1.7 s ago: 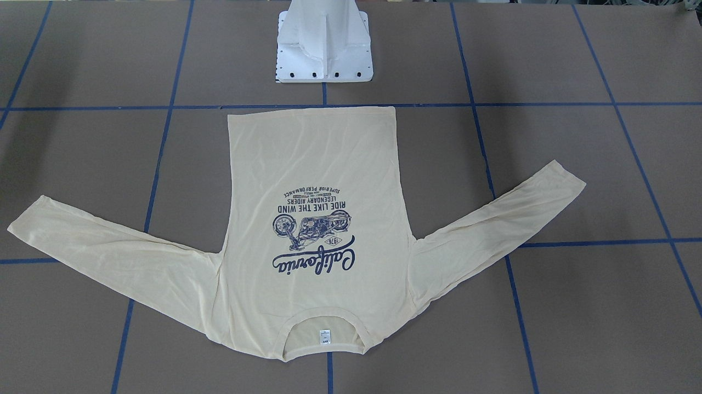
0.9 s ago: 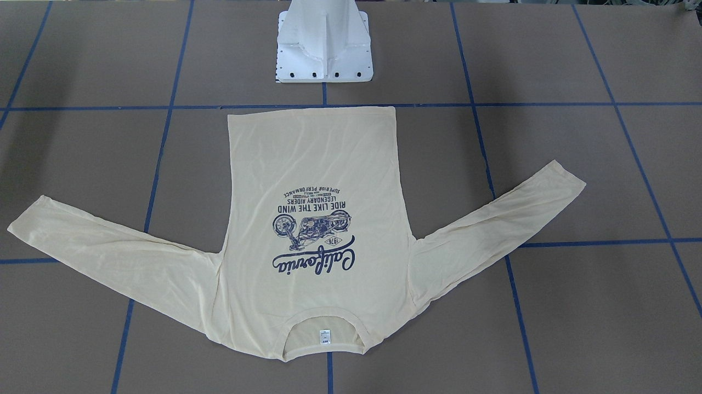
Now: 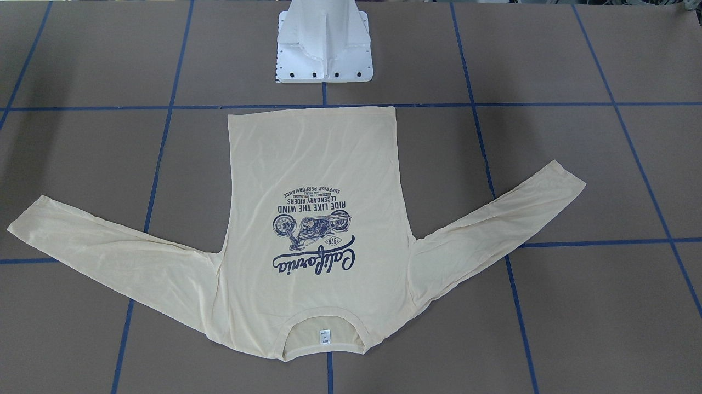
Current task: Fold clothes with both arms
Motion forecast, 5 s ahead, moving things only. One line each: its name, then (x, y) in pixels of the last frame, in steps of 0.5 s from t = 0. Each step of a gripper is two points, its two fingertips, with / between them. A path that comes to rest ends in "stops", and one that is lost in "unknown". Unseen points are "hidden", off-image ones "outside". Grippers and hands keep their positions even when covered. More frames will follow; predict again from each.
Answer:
robot's right gripper: outside outside outside outside (11, 219)/outside (33, 221)/(4, 226) (28, 223)/(4, 226) (24, 226)/(10, 228) (22, 226)/(12, 228) (17, 226)/(17, 226) (22, 235)/(21, 235)

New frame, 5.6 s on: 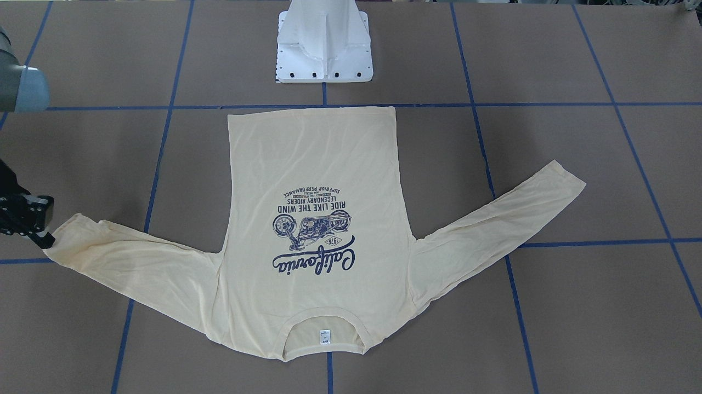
cream long-sleeve printed shirt: (310, 242) (321, 241) (332, 240) (337, 239) stops
robot's left gripper: outside outside outside outside outside outside outside outside/(673, 179) (659, 194)/(616, 178) (626, 188)/(588, 178) (608, 190)/(575, 185)
robot's right gripper: (52, 245)/(51, 245) (182, 244)/(182, 244) (318, 252)/(318, 252) (414, 241)/(414, 241) (441, 243)/(440, 243) (468, 237)/(444, 238) (481, 220)/(428, 218) (369, 228)/(317, 227) (208, 203)/(154, 209) (54, 159)/outside outside

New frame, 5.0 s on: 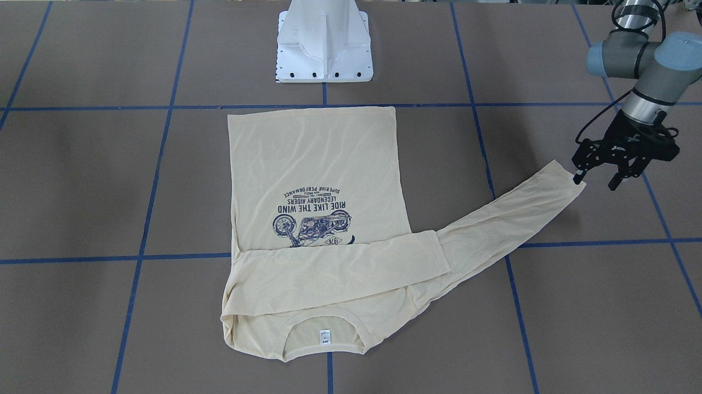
cream long-sleeve printed shirt: (341, 238) (341, 238) (341, 238) (341, 238) (341, 238) (341, 238) (340, 238) (338, 238) (333, 239) (328, 239) (322, 239)
robot's left gripper: (608, 190)/(575, 185) (596, 191)/(569, 186) (592, 191)/(568, 186) (591, 189)/(569, 185) (589, 189)/(571, 186) (580, 188)/(576, 187) (572, 184)/(571, 184) (561, 190)/(560, 190) (517, 188)/(516, 188) (440, 188)/(439, 188) (333, 217)/(332, 217)

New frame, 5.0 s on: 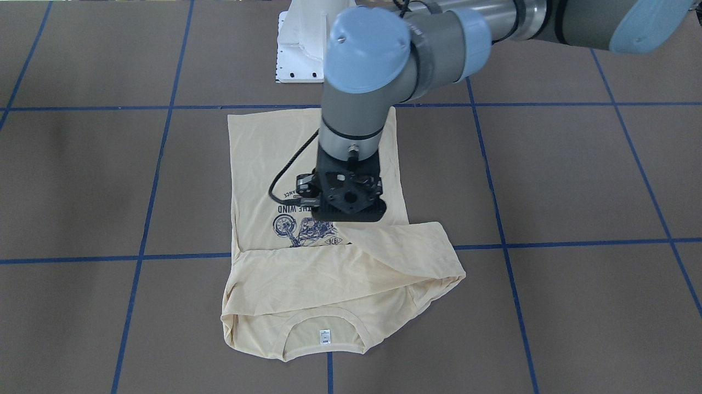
robot's left gripper: (335, 216)/(335, 216) (265, 245)/(265, 245) (248, 257)/(242, 259) (249, 232)/(204, 239) (327, 190)/(282, 186) (411, 143)/(371, 134) (429, 127)/(394, 119) (411, 109)/(381, 104) (403, 110)/(379, 108) (396, 113)/(377, 111) (396, 113)/(379, 112)
robot's right gripper: outside outside outside outside (58, 138)/(10, 147) (162, 120)/(121, 125) (215, 108)/(177, 111) (220, 105)/(183, 108) stops

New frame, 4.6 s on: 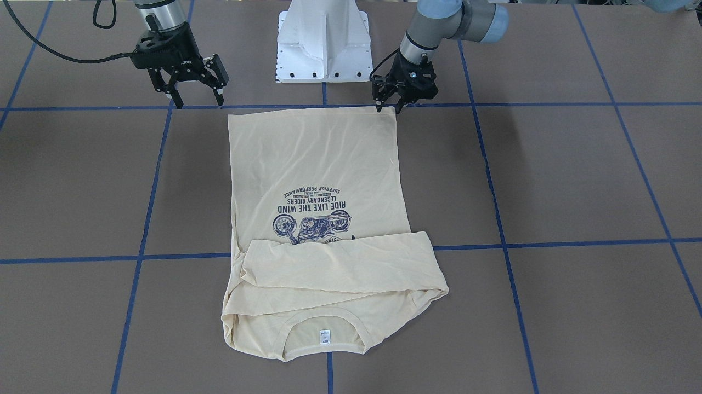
robot's left gripper: (396, 113)/(377, 111) (396, 113)/(380, 112) (393, 112)/(381, 111) (387, 110)/(386, 110) (383, 103)/(382, 103) stops
robot's right gripper: (221, 105)/(183, 108) (221, 105)/(184, 108) (221, 104)/(184, 108) (222, 104)/(185, 107) (230, 106)/(195, 108) (243, 113)/(221, 114) (245, 114)/(228, 115) (239, 118)/(223, 119) stops

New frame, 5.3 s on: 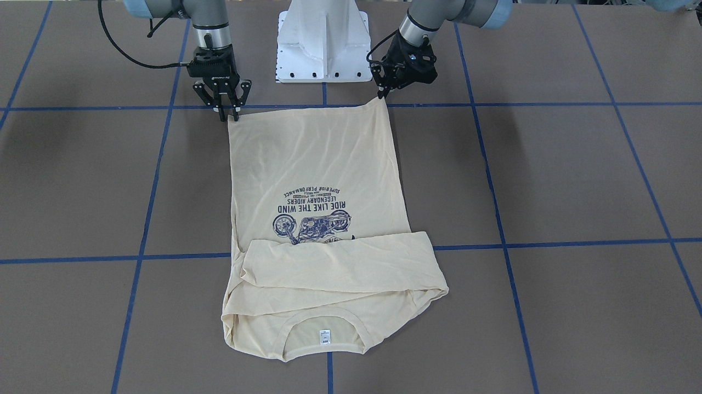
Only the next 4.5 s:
cream long-sleeve printed shirt: (320, 238) (321, 233) (322, 228) (323, 210) (325, 175) (327, 149) (329, 171) (330, 185) stops
robot's left gripper: (380, 98)/(379, 98) (380, 97)/(379, 97) (378, 93)/(377, 92) (387, 61)/(386, 60) outside (394, 35)/(392, 35) (396, 107)/(395, 107) (417, 142)/(416, 142) (422, 186)/(421, 187) (426, 210)/(425, 210)
robot's right gripper: (236, 120)/(224, 121) (232, 121)/(232, 121) (239, 110)/(239, 110) (245, 61)/(245, 61) (245, 14)/(245, 15) (247, 58)/(247, 58) (249, 115)/(249, 115) (250, 155)/(249, 155) (247, 187)/(246, 187) (248, 208)/(246, 207)

